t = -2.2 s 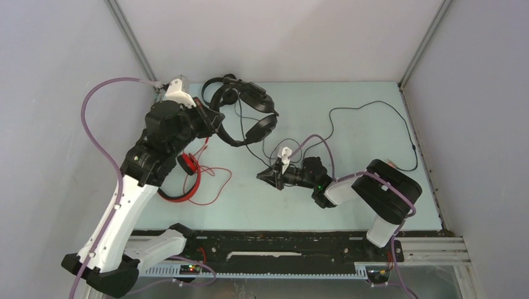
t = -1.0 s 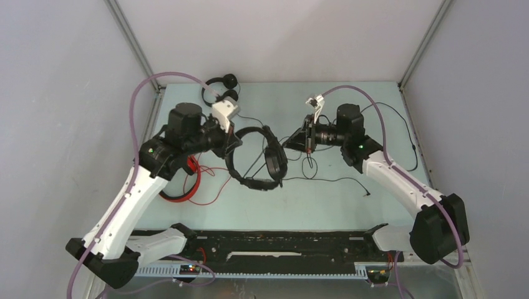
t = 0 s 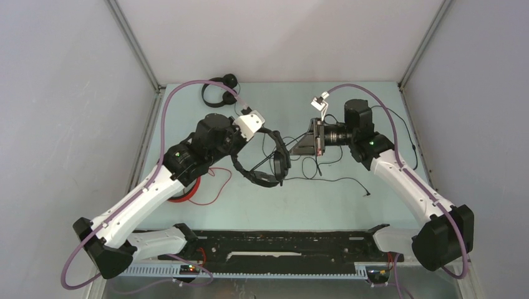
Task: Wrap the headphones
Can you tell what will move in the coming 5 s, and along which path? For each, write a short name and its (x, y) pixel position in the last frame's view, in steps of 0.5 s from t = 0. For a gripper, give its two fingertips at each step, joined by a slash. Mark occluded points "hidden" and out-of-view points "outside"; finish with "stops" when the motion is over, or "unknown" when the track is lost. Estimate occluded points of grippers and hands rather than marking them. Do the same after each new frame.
large black headset with cable: (263, 159) (262, 157) (259, 154) (255, 149) (252, 138) (251, 127) (251, 123) (252, 118) (248, 111) (244, 109) (250, 130)
robot's left gripper: (245, 135)/(245, 135) (241, 131)/(241, 131) (239, 121)/(239, 121) (229, 128)/(229, 128) (222, 127)/(222, 127) (221, 126)/(221, 126) (227, 124)/(227, 124) (229, 125)/(229, 125) (227, 122)/(227, 122) (218, 115)/(218, 115) (226, 123)/(226, 123)
robot's right gripper: (289, 151)/(289, 151) (287, 148)/(287, 148) (286, 143)/(286, 143) (272, 142)/(272, 142) (255, 155)/(256, 155) (251, 164)/(252, 163) (246, 167)/(246, 166) (251, 171)/(251, 169) (260, 175)/(261, 172) (267, 174)/(267, 174) (277, 156)/(277, 156)

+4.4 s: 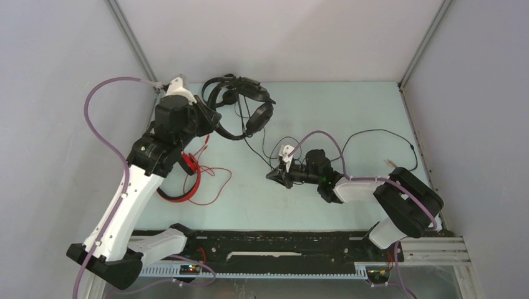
large black headset with cable: (243, 107) (249, 127) (251, 154) (247, 160) (244, 156) (245, 149) (248, 138) (251, 130) (251, 125) (248, 120) (244, 113)
robot's left gripper: (219, 115)/(219, 115) (224, 123)/(224, 123) (235, 138)/(235, 138) (232, 134)/(232, 134) (226, 128)/(226, 128) (223, 126)/(223, 126) (222, 131)/(222, 131) (224, 129)/(224, 129) (226, 127)/(226, 127) (222, 124)/(222, 124) (218, 120)/(218, 120)
robot's right gripper: (266, 175)/(266, 175) (277, 158)/(277, 158) (278, 150)/(278, 150) (276, 155)/(276, 155) (273, 147)/(273, 147) (261, 145)/(261, 145) (249, 150)/(250, 150) (247, 159)/(248, 157) (245, 171)/(246, 168) (252, 181)/(253, 178) (256, 184)/(257, 182)

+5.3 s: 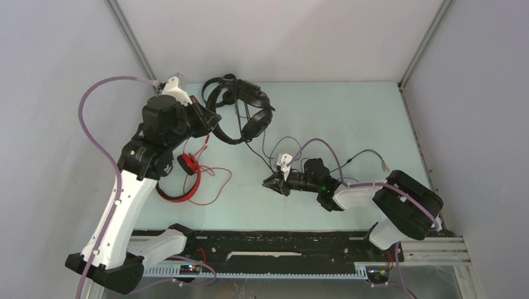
large black headset with cable: (243, 110) (249, 125) (253, 145) (252, 156) (250, 164) (250, 159) (251, 155) (252, 146) (255, 136) (257, 127) (258, 120)
robot's left gripper: (219, 116)/(219, 116) (227, 123)/(227, 123) (233, 135)/(233, 135) (236, 145)/(236, 145) (235, 136)/(235, 136) (232, 133)/(232, 133) (229, 135)/(229, 135) (229, 139)/(229, 139) (228, 133)/(228, 133) (231, 131)/(231, 131) (231, 124)/(231, 124)
robot's right gripper: (262, 183)/(263, 181) (270, 171)/(270, 171) (275, 152)/(275, 152) (277, 156)/(277, 156) (280, 159)/(280, 159) (273, 156)/(273, 156) (263, 157)/(263, 156) (251, 163)/(251, 162) (251, 167)/(251, 166) (252, 175)/(253, 173) (256, 178)/(257, 175)

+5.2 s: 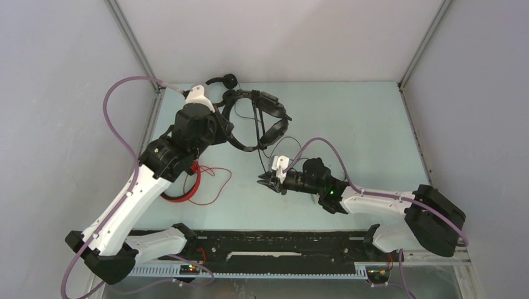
large black headset with cable: (258, 120) (258, 117) (259, 118) (259, 129) (259, 152) (257, 161) (259, 155) (262, 147) (262, 143) (259, 143) (255, 142)
robot's left gripper: (232, 125)/(232, 125) (231, 122)/(231, 122) (232, 123)/(232, 123) (235, 127)/(235, 127) (241, 135)/(241, 135) (241, 134)/(241, 134) (245, 126)/(245, 126) (246, 118)/(246, 118) (249, 114)/(249, 114) (247, 110)/(247, 110) (234, 114)/(234, 114)
robot's right gripper: (257, 180)/(258, 177) (263, 185)/(264, 179) (267, 182)/(267, 181) (274, 170)/(274, 170) (278, 159)/(278, 159) (281, 166)/(281, 166) (282, 162)/(282, 162) (284, 149)/(284, 149) (284, 150)/(284, 150) (279, 150)/(279, 150) (271, 148)/(272, 147)

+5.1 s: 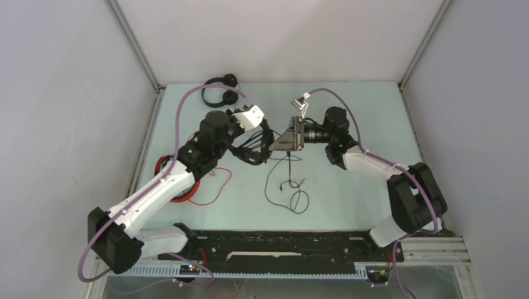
large black headset with cable: (254, 142) (253, 137) (251, 132) (252, 123) (251, 116) (252, 114) (250, 111) (251, 108) (253, 105) (257, 109) (256, 103)
robot's left gripper: (231, 115)/(231, 115) (221, 122)/(221, 122) (220, 120)/(220, 120) (222, 120)/(222, 120) (220, 114)/(220, 114) (222, 115)/(222, 115) (219, 113)/(219, 113) (223, 112)/(223, 112) (228, 109)/(228, 109) (232, 116)/(232, 116) (231, 109)/(231, 109)
robot's right gripper: (269, 147)/(269, 147) (263, 149)/(263, 148) (256, 153)/(257, 152) (250, 157)/(251, 155) (252, 157)/(255, 152) (259, 157)/(264, 150) (264, 151)/(269, 146) (264, 151)/(269, 145) (262, 150)/(265, 146) (265, 150)/(268, 147) (271, 155)/(281, 145)

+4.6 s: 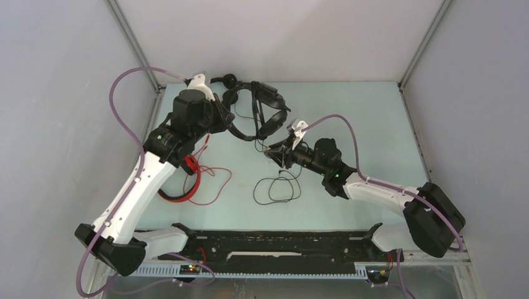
large black headset with cable: (257, 110) (256, 102) (259, 104) (262, 105) (262, 96) (263, 97) (263, 97) (268, 102) (272, 107) (272, 100) (274, 97)
robot's left gripper: (232, 115)/(232, 115) (230, 108)/(230, 108) (232, 115)/(232, 115) (237, 110)/(237, 110) (237, 100)/(237, 100) (239, 103)/(239, 103) (239, 104)/(239, 104) (240, 110)/(240, 110) (248, 114)/(248, 114) (247, 104)/(247, 104) (248, 103)/(248, 103)
robot's right gripper: (265, 150)/(269, 146) (273, 156)/(284, 144) (280, 159)/(292, 139) (263, 144)/(276, 137) (252, 129)/(260, 139) (259, 117)/(266, 129) (261, 114)/(268, 124) (261, 120)/(267, 124) (273, 124)/(282, 129) (281, 131)/(294, 139) (280, 136)/(293, 142)

